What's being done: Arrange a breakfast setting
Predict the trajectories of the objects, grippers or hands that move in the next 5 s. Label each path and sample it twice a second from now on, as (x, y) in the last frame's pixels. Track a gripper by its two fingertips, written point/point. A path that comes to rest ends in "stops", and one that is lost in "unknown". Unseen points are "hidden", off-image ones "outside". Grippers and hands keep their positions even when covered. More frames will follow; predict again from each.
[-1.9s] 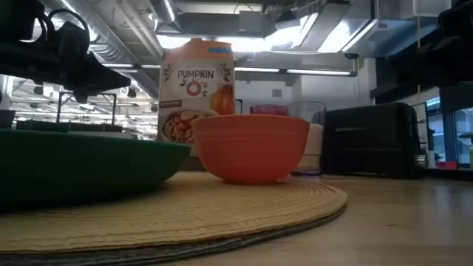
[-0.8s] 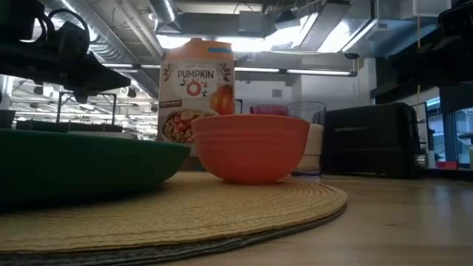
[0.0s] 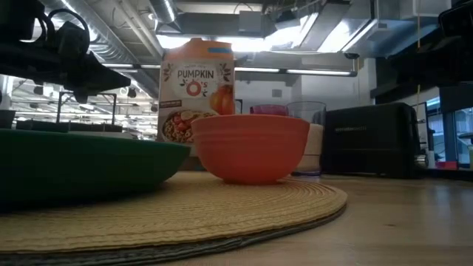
robot's left gripper: (131, 83)/(131, 82) (131, 82)/(131, 82) (131, 83)/(131, 82) (131, 83)/(131, 82) (131, 82)/(131, 82) (132, 62)/(132, 62) (120, 6)/(120, 5) outside (148, 23)/(148, 23) (151, 85)/(151, 85) (145, 103)/(145, 103)
robot's right gripper: (392, 64)/(392, 64) (392, 64)/(392, 64) (392, 64)/(392, 64) (392, 64)/(392, 64) (390, 64)/(390, 63) (396, 22)/(396, 22) (389, 21)/(389, 21) (388, 16)/(387, 16) (375, 6)/(375, 6) outside (311, 6)/(311, 6)

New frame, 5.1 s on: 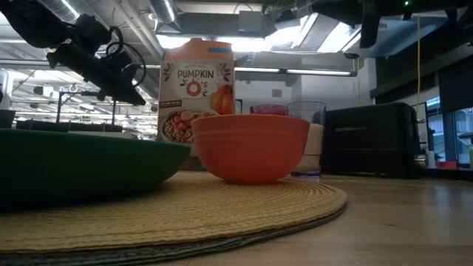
Pumpkin O's cereal box: (196, 109) (196, 109) (196, 109) (197, 109) (202, 108) (208, 108) (211, 108) (212, 108) stops
robot's left gripper: (146, 102)/(146, 102) (148, 106)/(150, 105) (148, 103)/(154, 109) (149, 115)/(158, 122) (144, 116)/(155, 127) (160, 116)/(169, 123) (163, 125)/(168, 127) (172, 127)/(176, 128) (180, 125)/(183, 124) (187, 129)/(189, 126) (192, 129)/(194, 125)

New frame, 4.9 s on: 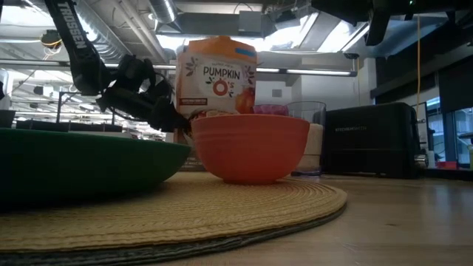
Pumpkin O's cereal box: (215, 107) (217, 107) (217, 107) (217, 107) (217, 100) (219, 97) (217, 87) (206, 48) (182, 33) (168, 32) (170, 37)
robot's left gripper: (190, 129)/(193, 125) (192, 129)/(194, 126) (191, 129)/(195, 127) (191, 128)/(194, 125) (188, 109)/(191, 105) (188, 98)/(191, 95) (186, 88)/(189, 85) (172, 53)/(173, 49) (142, 10)/outside (134, 22)/(116, 14) (139, 18)/(119, 14)
robot's right gripper: (310, 3)/(310, 2) (310, 3)/(310, 2) (310, 6)/(310, 5) (310, 8)/(310, 8) (310, 9)/(310, 9) (310, 9)/(310, 9) (310, 9)/(310, 9) (310, 12)/(310, 12) (307, 20)/(307, 19) (305, 28)/(305, 27) (305, 31)/(305, 31)

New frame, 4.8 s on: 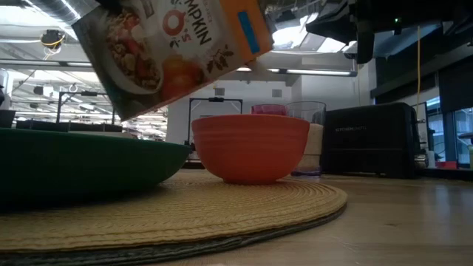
Pumpkin O's cereal box: (170, 38) (170, 34) (170, 30) (170, 26) (181, 35) (186, 31) (189, 29) (188, 30) (186, 30) (181, 32) (180, 33)
robot's left gripper: (140, 19)/(121, 13) (140, 15)/(118, 13) (142, 4)/(118, 4) outside/(124, 1) (157, 5)/(134, 13) outside/(131, 4) outside/(136, 5) outside/(134, 1) outside/(128, 6) outside/(132, 5) outside/(135, 11)
robot's right gripper: (305, 29)/(305, 29) (305, 34)/(305, 33) (305, 34)/(305, 34) (305, 34)/(305, 34) (305, 34)/(305, 34) (305, 35)/(305, 35) (295, 32)/(295, 32) (290, 46)/(290, 46) stops

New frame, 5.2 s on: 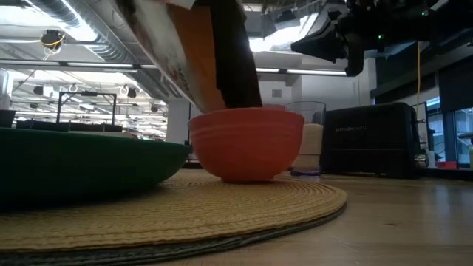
Pumpkin O's cereal box: (181, 34) (179, 31) (174, 31) (169, 30) (170, 24) (169, 20) (171, 15) (170, 18) (169, 21) stops
robot's left gripper: outside/(135, 10) outside/(130, 3) outside/(123, 2) outside/(113, 1) outside outside outside outside outside outside/(121, 2) outside

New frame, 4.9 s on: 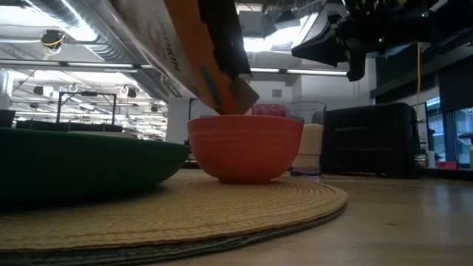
Pumpkin O's cereal box: (171, 21) (174, 27) (175, 29) (176, 31) (179, 27) (165, 31) (148, 21) (144, 14) (155, 19) (155, 24) (158, 14)
robot's left gripper: outside outside outside outside outside outside outside outside (118, 2)/outside (112, 24)/(103, 19) (118, 14)/(112, 6)
robot's right gripper: (291, 54)/(291, 53) (291, 54)/(291, 53) (291, 55)/(291, 54) (291, 55)/(291, 55) (291, 55)/(291, 55) (290, 53)/(290, 53) (285, 53)/(285, 53) (282, 45)/(281, 45) (282, 44)/(282, 44) (286, 40)/(285, 40) (288, 34)/(288, 34)

